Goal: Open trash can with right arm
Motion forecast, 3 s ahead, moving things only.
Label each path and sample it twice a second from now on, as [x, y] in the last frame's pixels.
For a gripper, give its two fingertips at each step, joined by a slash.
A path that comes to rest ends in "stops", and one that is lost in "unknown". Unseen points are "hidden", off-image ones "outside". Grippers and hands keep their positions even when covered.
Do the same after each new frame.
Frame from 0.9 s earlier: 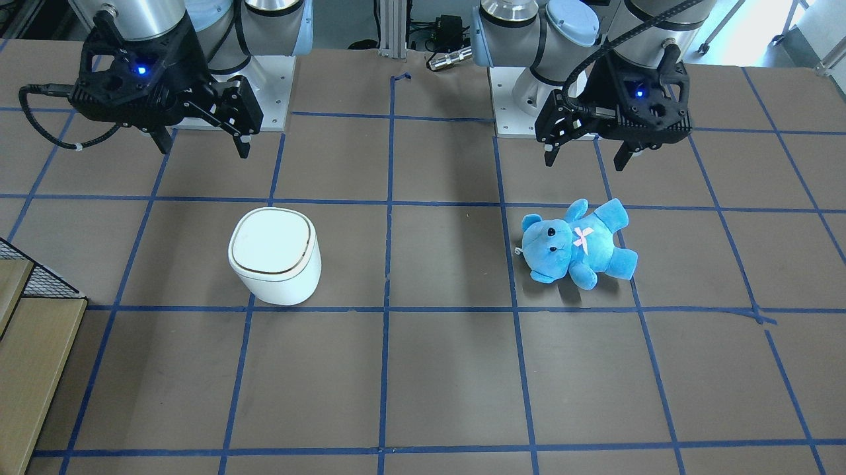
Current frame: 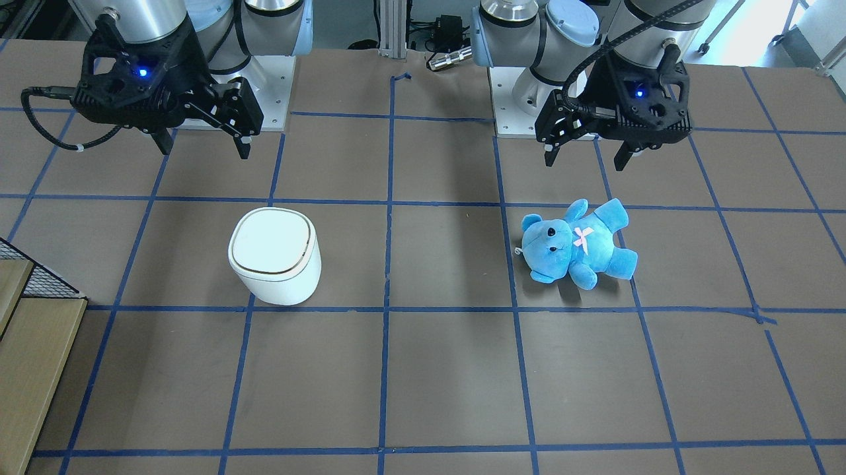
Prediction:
robot's right gripper: [243, 154]/[172, 149] [242, 154]/[172, 148] [245, 166]/[185, 161] [242, 211]/[240, 211] [253, 229]/[253, 229] [257, 232]/[257, 232] [253, 230]/[229, 227]

